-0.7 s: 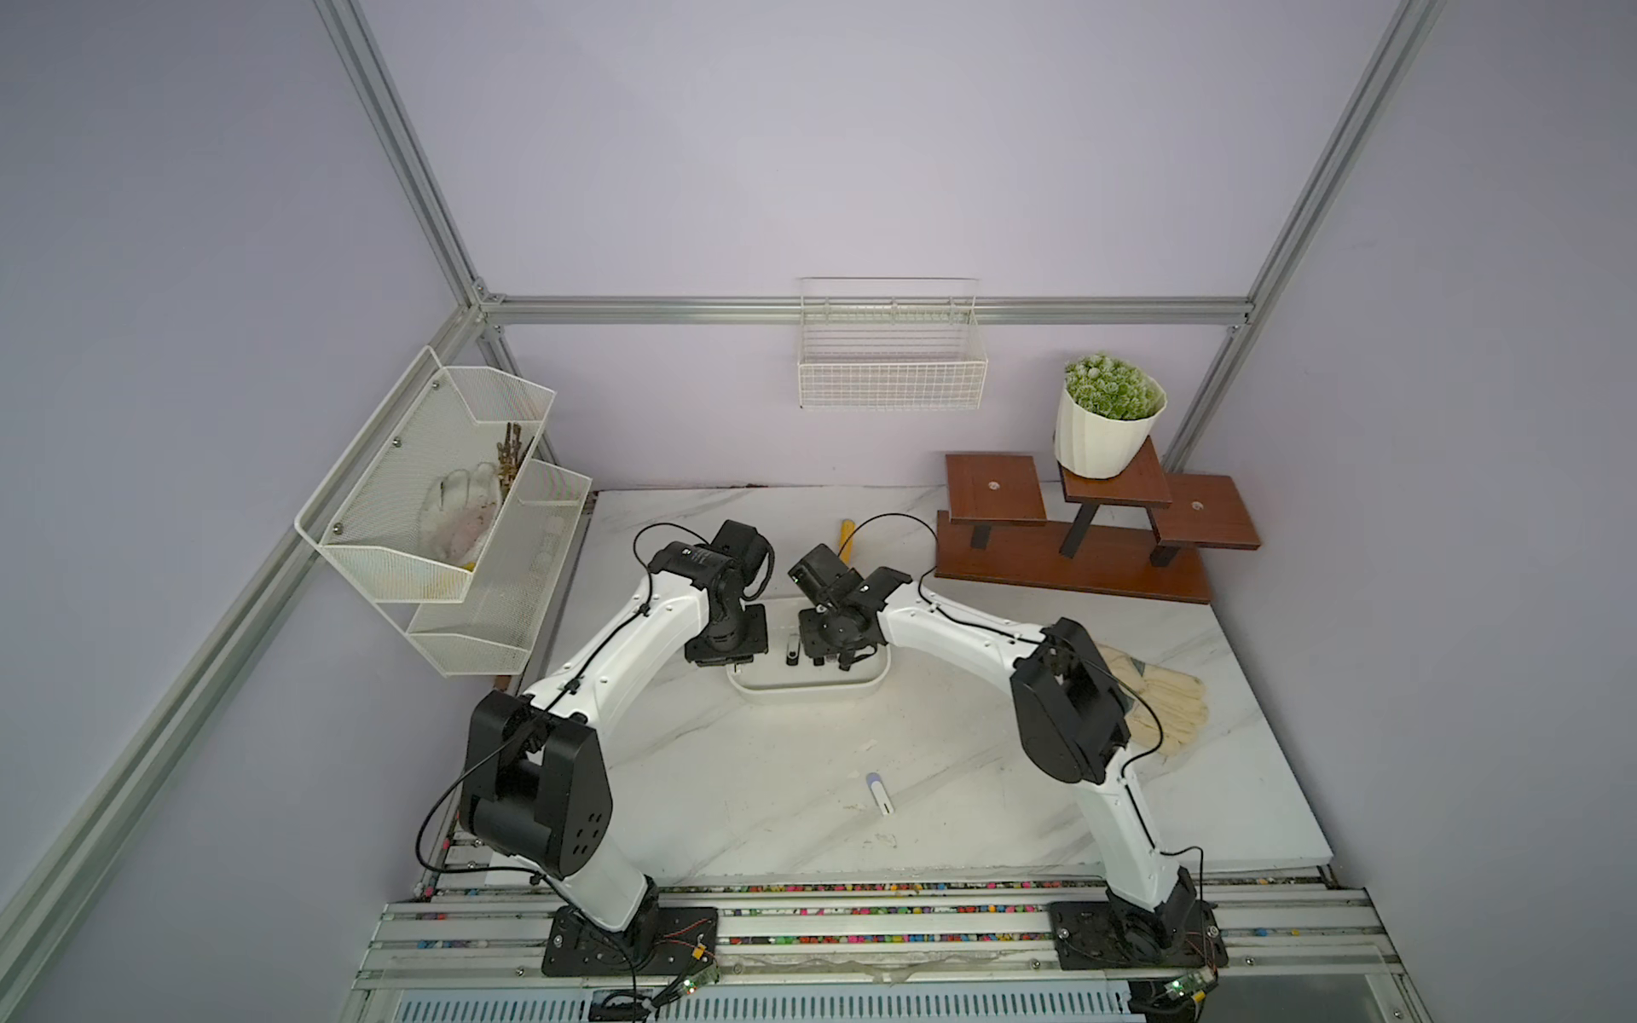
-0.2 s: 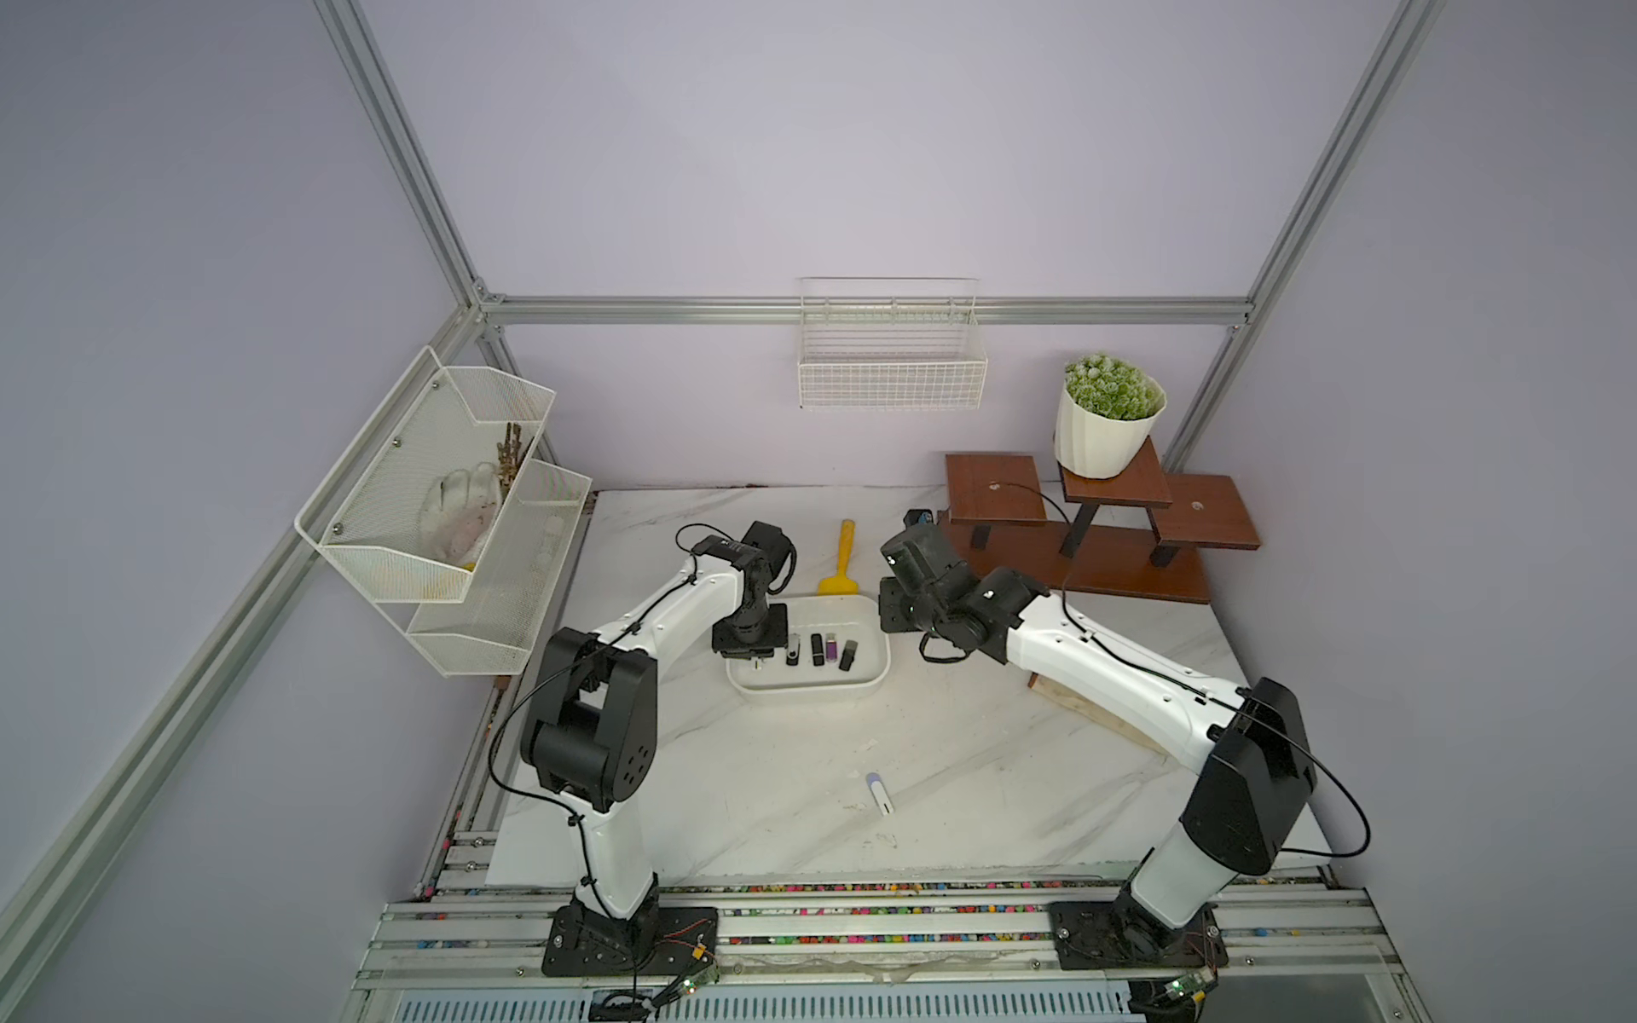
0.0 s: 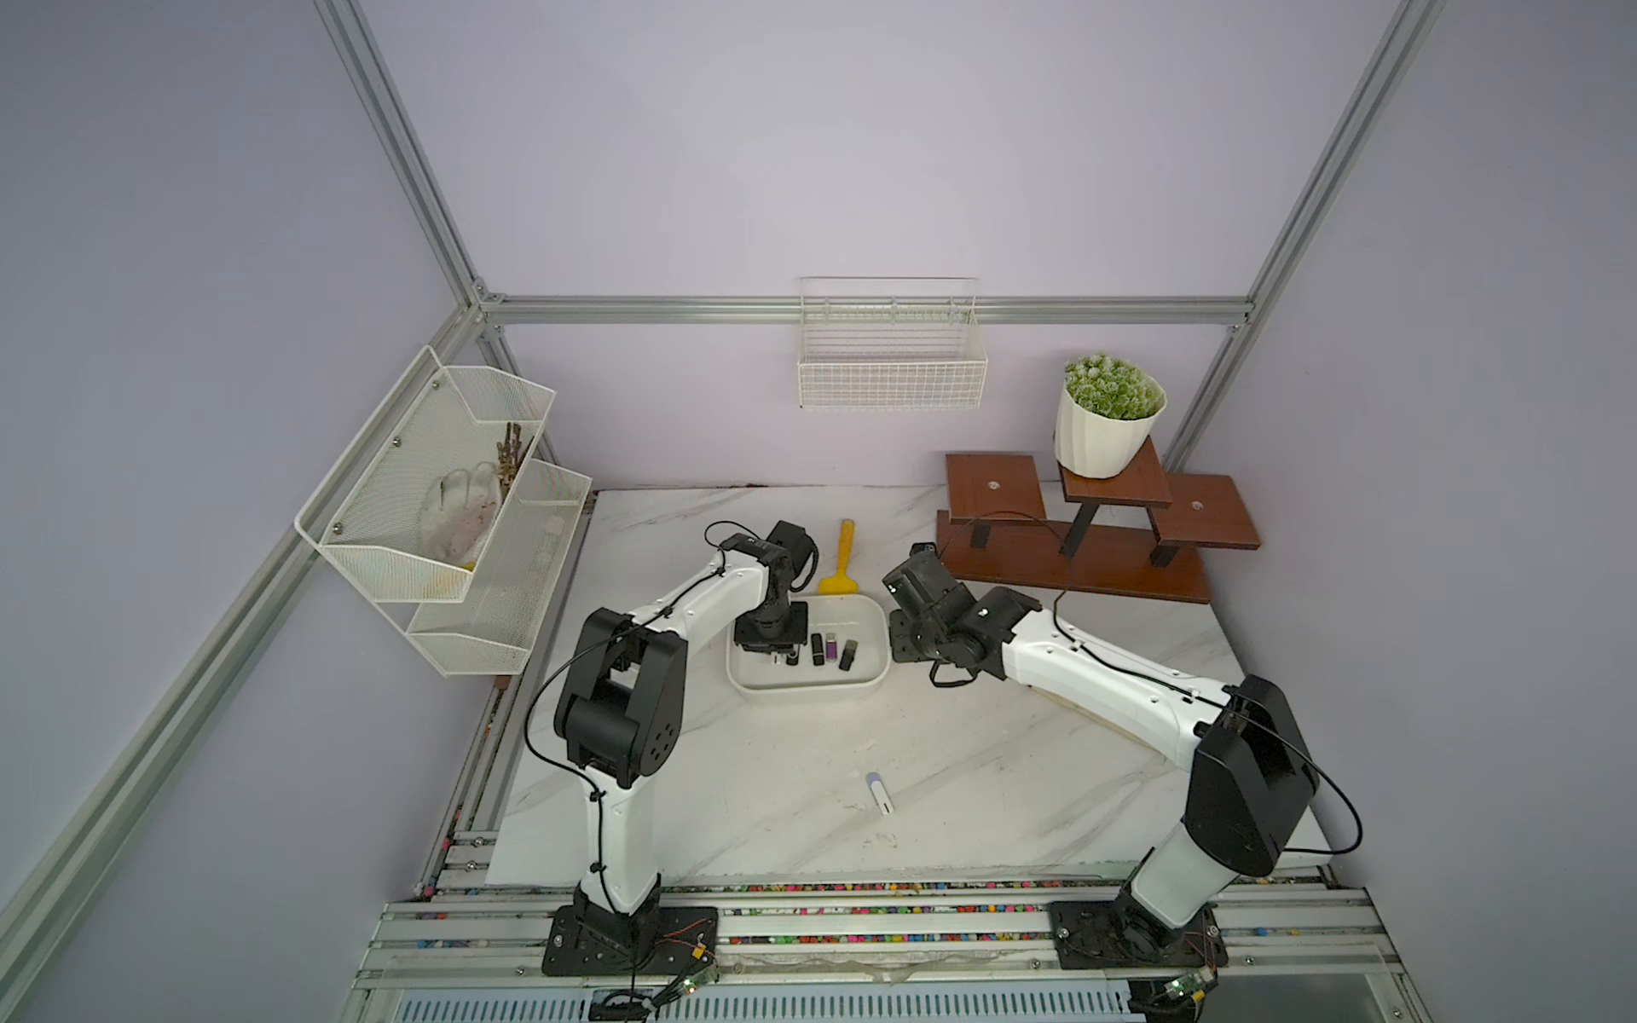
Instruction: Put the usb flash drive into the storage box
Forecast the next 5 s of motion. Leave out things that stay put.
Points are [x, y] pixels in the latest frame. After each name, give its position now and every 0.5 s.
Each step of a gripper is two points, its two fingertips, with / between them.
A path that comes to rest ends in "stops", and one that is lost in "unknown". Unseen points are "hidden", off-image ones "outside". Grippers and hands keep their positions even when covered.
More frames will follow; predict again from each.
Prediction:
robot's left gripper: [774, 650]/[783, 650] [774, 662]/[785, 662] [766, 651]/[794, 651] [752, 568]/[790, 566] [733, 601]/[771, 599] [729, 599]/[767, 598] [705, 611]/[743, 608] [632, 639]/[675, 628] stops
robot's right gripper: [898, 633]/[925, 632] [915, 657]/[943, 657] [910, 685]/[939, 684] [866, 766]/[896, 758] [864, 802]/[888, 793] [870, 799]/[881, 795] [838, 758]/[848, 754] [765, 645]/[775, 643] [748, 655]/[757, 653] [744, 658]/[753, 656] [738, 655]/[767, 647]

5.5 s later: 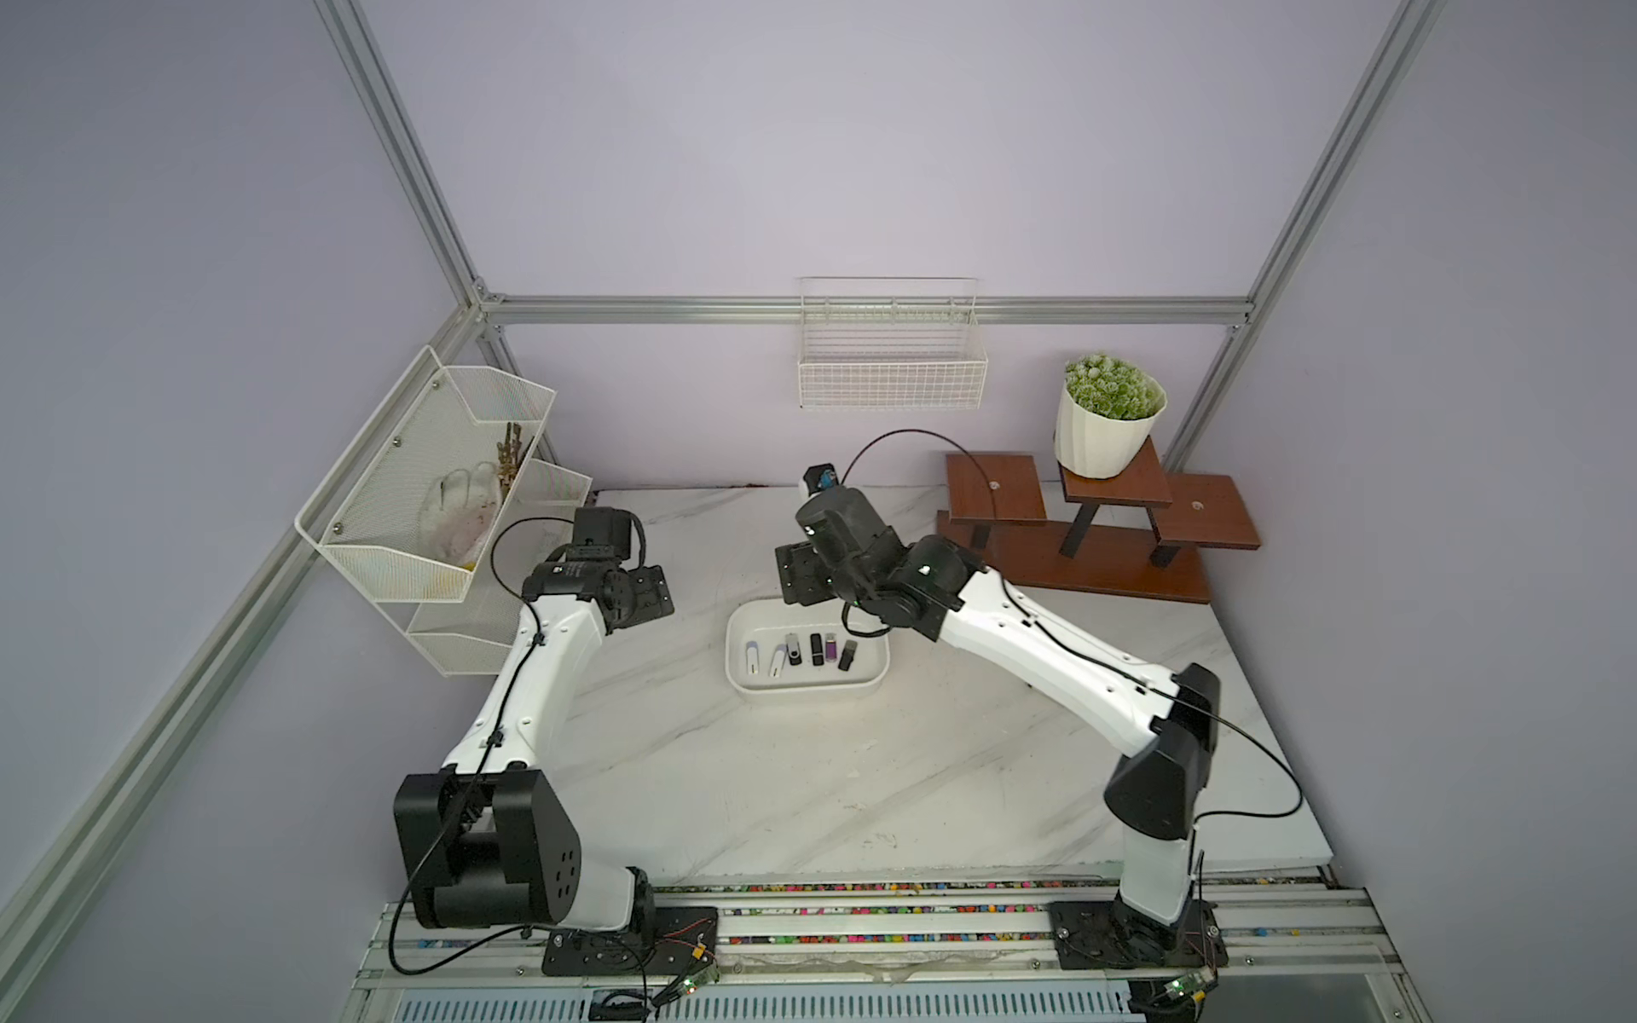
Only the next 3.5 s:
robot's left gripper: [595, 616]/[656, 598] [586, 645]/[650, 625] [609, 646]/[671, 634] [609, 632]/[672, 622] stops
robot's right gripper: [780, 563]/[835, 550] [1037, 568]/[1112, 577] [1064, 618]/[1134, 636] [1071, 630]/[1140, 650] [1045, 625]/[1113, 631] [1035, 641]/[1101, 640] [1053, 605]/[1117, 617] [1053, 606]/[1117, 618]

